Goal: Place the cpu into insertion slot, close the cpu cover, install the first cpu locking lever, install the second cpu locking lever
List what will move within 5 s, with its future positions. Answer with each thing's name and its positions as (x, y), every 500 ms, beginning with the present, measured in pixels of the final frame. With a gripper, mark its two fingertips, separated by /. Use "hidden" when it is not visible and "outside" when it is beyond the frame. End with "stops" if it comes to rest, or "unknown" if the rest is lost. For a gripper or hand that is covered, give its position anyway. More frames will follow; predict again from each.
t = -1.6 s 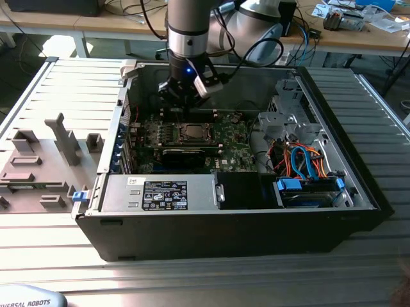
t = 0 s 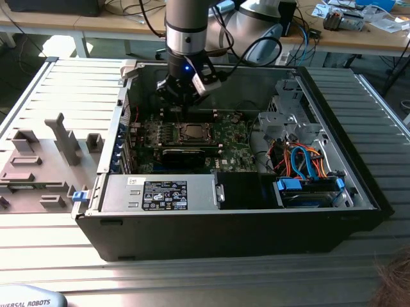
gripper: (185, 117)/(185, 117) (184, 117)/(184, 117) (184, 117)/(183, 117) (183, 117)/(183, 117) (183, 117)/(183, 117) (182, 117)/(182, 117) (182, 117)/(181, 117) (181, 117)/(180, 117) (178, 117)/(177, 117) (174, 116)/(173, 116) (169, 112)/(169, 112)

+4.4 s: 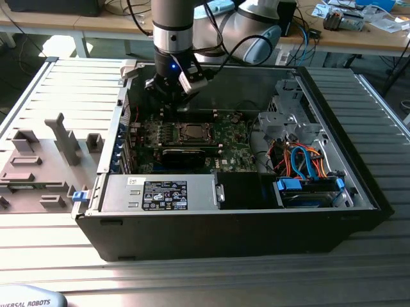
gripper: (175, 116)/(174, 116) (170, 113)/(170, 113) (168, 111)/(168, 111) (168, 110)/(168, 110) (168, 106)/(168, 106) (168, 106)/(168, 106) (171, 106)/(170, 106) stops

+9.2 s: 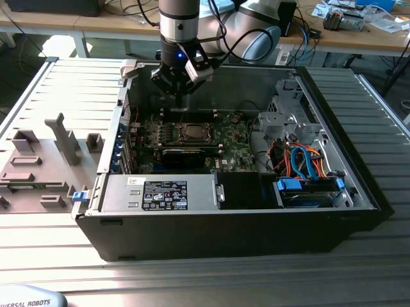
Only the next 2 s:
metal cpu locking lever: (183, 114) (185, 115) (187, 116) (189, 117) (192, 118)

